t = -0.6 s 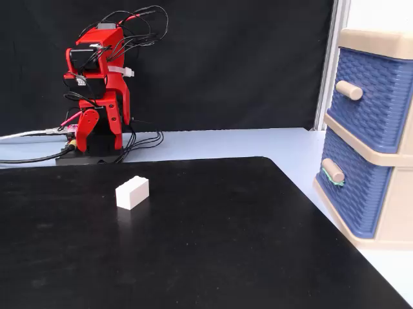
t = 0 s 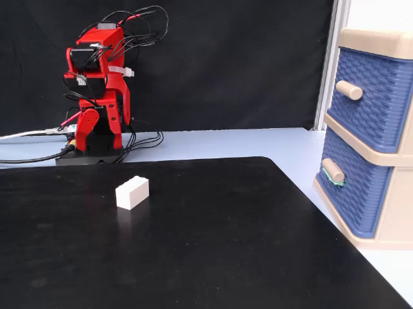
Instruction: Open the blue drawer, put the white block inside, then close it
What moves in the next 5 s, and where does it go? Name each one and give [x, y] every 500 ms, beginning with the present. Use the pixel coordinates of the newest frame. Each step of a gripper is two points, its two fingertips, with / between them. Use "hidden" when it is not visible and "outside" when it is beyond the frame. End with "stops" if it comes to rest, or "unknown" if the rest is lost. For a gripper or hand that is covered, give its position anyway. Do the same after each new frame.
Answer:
white block: [132, 192] [132, 192] [132, 192] [132, 192] [132, 192] [132, 192] [132, 192] [132, 192] [132, 192] [133, 177] [136, 150]
blue drawer with green-trimmed handle: [378, 180] [378, 180] [378, 180] [378, 180] [378, 180] [362, 180] [345, 179] [336, 179] stops
red robot gripper: [82, 151]/[118, 149] [174, 160]/[200, 139] [266, 169]/[281, 129] [316, 191]/[327, 153] [336, 190]/[342, 163] [258, 164]/[277, 145] [180, 137]/[211, 127] [129, 137]/[168, 134] [119, 176]/[157, 179] [118, 174]/[152, 174] [121, 152]/[149, 145]

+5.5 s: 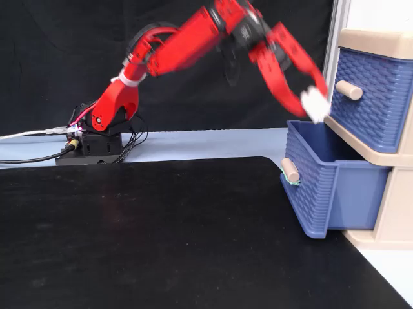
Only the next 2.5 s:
blue drawer with green-trimmed handle: [336, 179] [336, 179] [354, 180] [372, 180] [378, 180] [378, 180]
red robot gripper: [303, 115]/[325, 95] [286, 128]/[318, 109] [290, 153]/[324, 135] [294, 177]/[330, 161] [192, 99]/[239, 86] [105, 150]/[141, 147]

